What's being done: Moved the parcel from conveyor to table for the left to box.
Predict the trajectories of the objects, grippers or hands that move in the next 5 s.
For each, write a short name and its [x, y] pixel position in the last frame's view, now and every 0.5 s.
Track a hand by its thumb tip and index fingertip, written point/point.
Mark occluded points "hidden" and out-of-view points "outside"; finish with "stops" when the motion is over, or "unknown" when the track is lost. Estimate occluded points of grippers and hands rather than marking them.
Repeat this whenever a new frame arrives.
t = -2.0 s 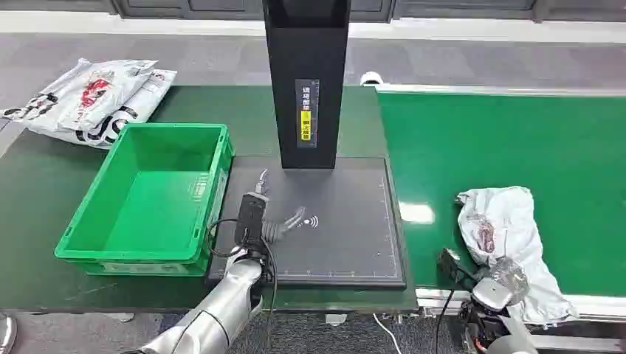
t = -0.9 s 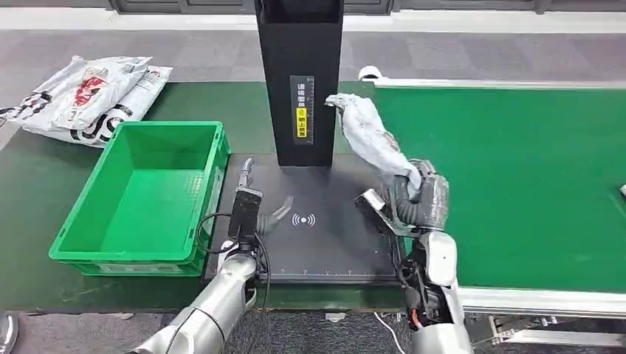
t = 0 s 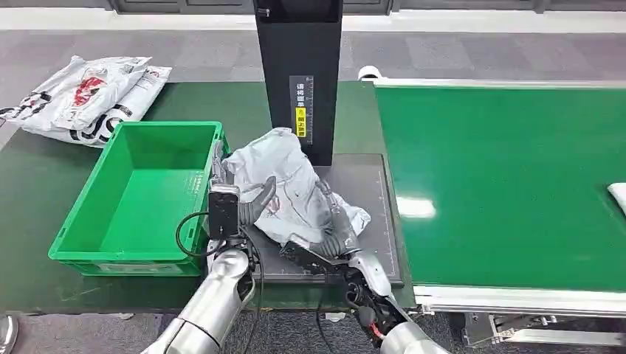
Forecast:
white plastic parcel with red print: [291, 188] [286, 203] [298, 212] [291, 200] [181, 73] [108, 142] [106, 177] [107, 185] stops
white plastic parcel with red print: [618, 198] [616, 201] [613, 207] [610, 210] [607, 213] [604, 217] [602, 222] [599, 226] [596, 231] [594, 233] [591, 235]
left robot hand: [273, 178]/[219, 143] [299, 208]/[265, 159] [325, 223]/[318, 206] [312, 220]/[299, 200] [229, 100]/[210, 78] [165, 154]/[143, 137] [144, 178]/[116, 174] [132, 135]/[96, 118] [154, 120]/[119, 102] [201, 137]/[164, 113] [253, 160]/[213, 128]
right robot hand: [308, 227]/[319, 182] [344, 197]/[385, 149] [387, 176]/[416, 135] [388, 184]/[412, 140] [394, 191]/[416, 143] [401, 207]/[427, 159] [411, 214]/[433, 167] [415, 220]/[438, 174] [418, 217]/[444, 171] [424, 212]/[461, 172] [431, 207]/[480, 174]

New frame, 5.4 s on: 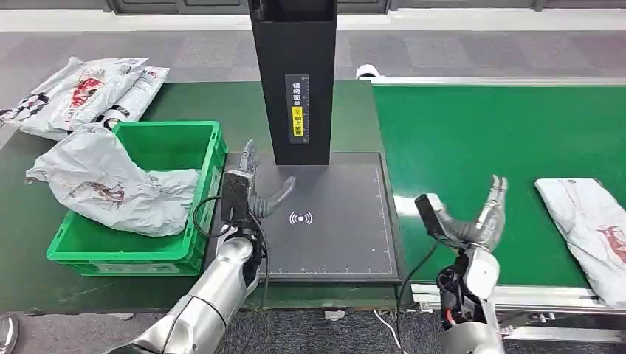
white plastic parcel with red print: [589, 237] [585, 238] [581, 239] [577, 240] [570, 240] [565, 240] [560, 240] [554, 240] [546, 241] [541, 248] [534, 246]
left robot hand: [293, 178]/[252, 140] [297, 187]/[258, 148] [300, 196]/[263, 156] [303, 204]/[268, 164] [302, 206]/[268, 165] [301, 206]/[268, 165] stops
right robot hand: [437, 203]/[496, 176] [461, 228]/[519, 203] [484, 253]/[543, 231] [508, 278]/[566, 258] [508, 278]/[565, 257] [508, 277]/[564, 257] [505, 275]/[562, 255] [503, 274]/[560, 254] [501, 272]/[552, 255] [504, 275]/[544, 261] [506, 269]/[535, 260]

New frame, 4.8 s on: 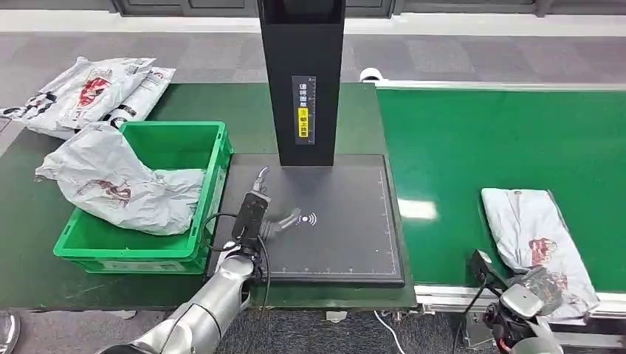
white plastic parcel with red print: [538, 252] [528, 237] [391, 152] [357, 178] [319, 203] [317, 205] [323, 208] [341, 211] [359, 214] [374, 217] [375, 219]
left robot hand: [298, 209]/[266, 167] [296, 210]/[263, 168] [299, 209]/[266, 166] [301, 208]/[268, 165] [295, 200]/[257, 157] [286, 186]/[244, 146] [278, 184]/[234, 147] [301, 202]/[278, 175] [325, 219]/[323, 203] [340, 232]/[349, 225] [320, 225]/[309, 215]
right robot hand: [507, 277]/[539, 266] [505, 257]/[530, 250] [424, 186]/[438, 173] [357, 199]/[370, 186] [304, 235]/[315, 217] [305, 234]/[308, 215] [321, 230]/[323, 206] [351, 216]/[360, 189] [380, 201]/[396, 172] [402, 192]/[423, 162] [391, 205]/[411, 176]

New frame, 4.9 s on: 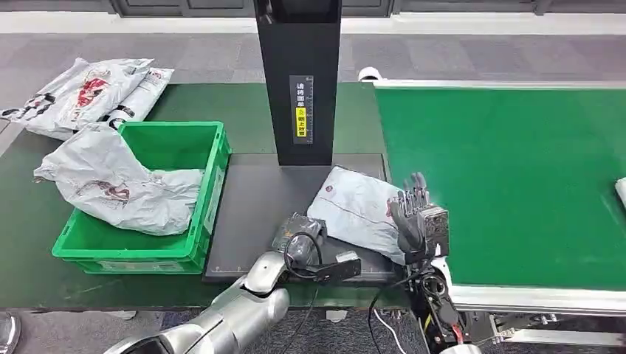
white plastic parcel with red print: [375, 219] [375, 218] [377, 218] [379, 218] [373, 212] [364, 210] [354, 214] [324, 225] [317, 227] stops
white plastic parcel with red print: [622, 192] [619, 198] [616, 203] [613, 210] [608, 217] [604, 221] [601, 225] [599, 228] [596, 229] [593, 231] [591, 234]
left robot hand: [324, 229]/[311, 219] [307, 211]/[299, 199] [260, 180]/[251, 159] [273, 176]/[234, 143] [266, 171]/[222, 143] [260, 168]/[215, 143] [262, 168]/[217, 141] [270, 171]/[226, 140] [277, 177]/[236, 142] [295, 190]/[260, 148] [324, 212]/[313, 185]
right robot hand: [392, 203]/[413, 176] [384, 209]/[405, 178] [390, 212]/[412, 179] [374, 212]/[395, 189] [360, 203]/[377, 181] [336, 212]/[355, 181] [324, 217]/[339, 187] [296, 225]/[303, 196] [285, 224]/[306, 183] [337, 199]/[374, 158] [375, 183]/[416, 143]

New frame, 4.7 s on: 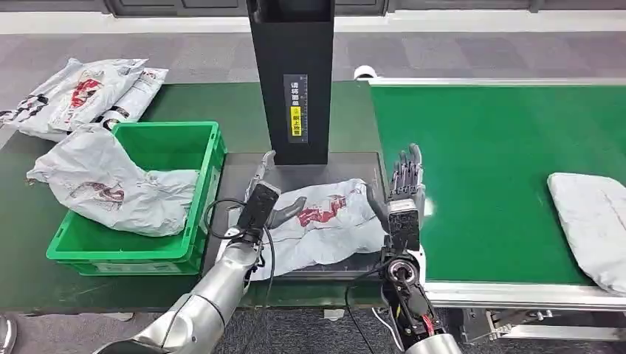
white plastic parcel with red print: [313, 227] [316, 230] [315, 235] [289, 184] [225, 180] [161, 176] [134, 181] [134, 191] [143, 194] stops
white plastic parcel with red print: [592, 232] [590, 235] [585, 237] [581, 236] [578, 236] [574, 236] [571, 236] [566, 236] [560, 236] [555, 235] [550, 235]
left robot hand: [304, 199]/[273, 152] [336, 221]/[339, 207] [335, 238]/[330, 224] [309, 186]/[295, 164] [248, 171]/[231, 151] [187, 156]/[167, 137] [166, 155]/[146, 138] [175, 150]/[151, 132] [202, 109]/[165, 83] [248, 148]/[220, 119] [281, 184]/[255, 148]
right robot hand: [369, 186]/[413, 146] [379, 181]/[419, 141] [380, 186]/[420, 146] [388, 204]/[426, 167] [406, 210]/[445, 177] [423, 215]/[464, 186] [432, 219]/[473, 192] [438, 222]/[477, 195] [452, 222]/[493, 199] [460, 226]/[516, 206] [488, 237]/[558, 226]

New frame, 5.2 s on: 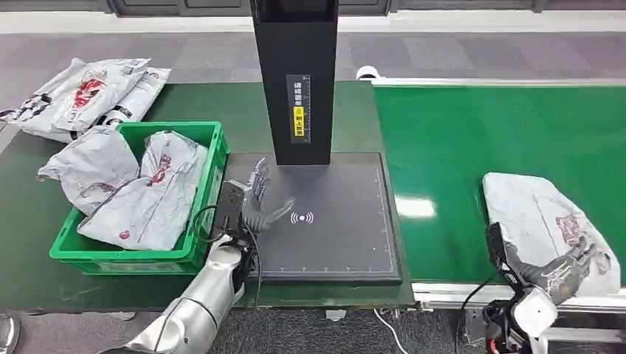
white plastic parcel with red print: [548, 235] [536, 232] [508, 219] [480, 206] [437, 195] [350, 191] [315, 197] [314, 203] [314, 214] [313, 225] [313, 230]
left robot hand: [292, 200]/[265, 159] [306, 209]/[277, 164] [303, 208]/[274, 164] [301, 208]/[272, 164] [298, 207]/[270, 163] [293, 208]/[269, 158] [281, 205]/[257, 159] [274, 212]/[249, 161] [271, 203]/[242, 156] [270, 191]/[234, 151] [269, 187]/[231, 149]
right robot hand: [508, 244]/[584, 239] [527, 280]/[578, 271] [517, 251]/[557, 241] [507, 221]/[536, 211] [464, 198]/[485, 187] [335, 196]/[353, 181] [281, 210]/[294, 187] [296, 234]/[304, 201] [330, 225]/[350, 181] [367, 209]/[402, 155] [381, 203]/[423, 144]

